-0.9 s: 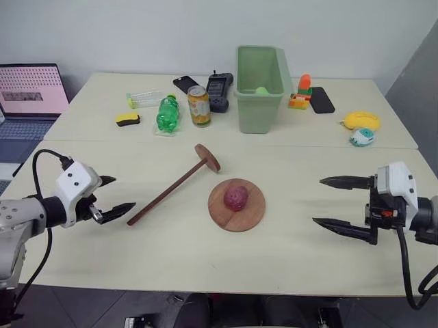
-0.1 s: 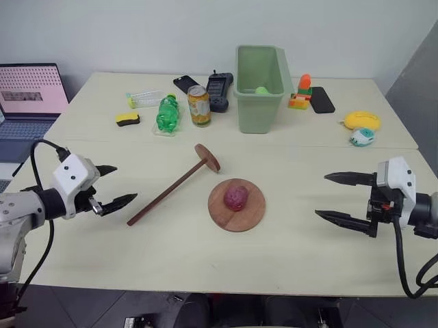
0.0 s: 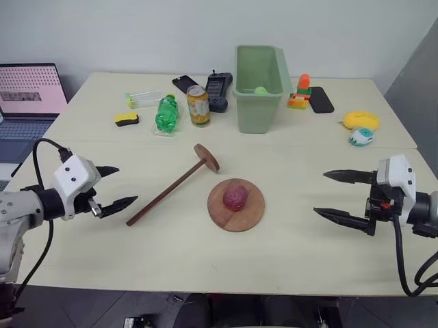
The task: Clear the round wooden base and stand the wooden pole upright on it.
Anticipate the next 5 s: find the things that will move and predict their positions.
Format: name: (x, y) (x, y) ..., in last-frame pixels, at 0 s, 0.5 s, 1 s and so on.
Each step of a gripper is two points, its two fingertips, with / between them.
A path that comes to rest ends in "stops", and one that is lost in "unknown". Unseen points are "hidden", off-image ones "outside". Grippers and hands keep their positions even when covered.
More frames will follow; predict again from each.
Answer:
purple sweet potato: (235, 197) (235, 197) (233, 197) (242, 186) (335, 182) (358, 187) hidden (360, 190) stops
wooden pole with disc top: (185, 176) (185, 176) (185, 176) (185, 176) (185, 176) (185, 176) (186, 175) (188, 174) (188, 174) (188, 174) (187, 145)
left gripper: (120, 169)/(138, 197) (170, 171)/(180, 204) (191, 174)/(197, 208) (202, 169)/(209, 204) (269, 160)/(275, 196) (289, 158)/(297, 191) (222, 145)/(234, 174) (174, 148)/(186, 171) (183, 163)/(194, 183) (189, 169)/(196, 182) (190, 144)/(194, 151)
right gripper: (323, 174)/(313, 209) (259, 176)/(252, 208) (232, 183)/(220, 210) (241, 175)/(231, 196) (334, 174)/(322, 182) (361, 179)/(344, 183) (323, 172)/(305, 192) (282, 178)/(269, 213) (273, 196)/(262, 232) (271, 196)/(259, 232) (274, 191)/(263, 227)

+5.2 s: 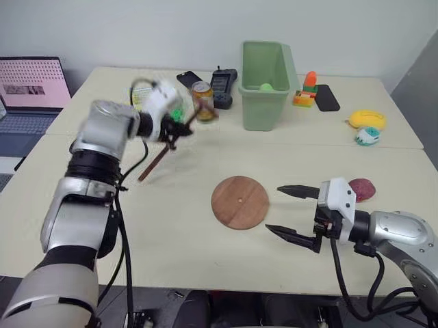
wooden pole with disc top: (186, 128) (223, 80) (254, 114) (257, 120) (257, 125) (258, 127) (252, 132) (242, 139) (228, 127) (242, 136) (248, 142)
left gripper: (190, 128)/(193, 133) (234, 98)/(238, 104) (262, 130)/(267, 136) (264, 134)/(269, 139) (262, 137)/(267, 143) (264, 139)/(269, 144) (259, 143)/(264, 149) (249, 152)/(256, 157) (234, 169)/(245, 180) (219, 170)/(227, 189) (187, 176)/(192, 199)
right gripper: (276, 189)/(265, 225) (287, 186)/(273, 222) (282, 198)/(270, 234) (282, 197)/(269, 232) (283, 197)/(270, 231) (283, 197)/(270, 230) (281, 197)/(268, 231) (281, 195)/(268, 229) (281, 194)/(267, 227) (287, 191)/(274, 224) (302, 186)/(289, 217)

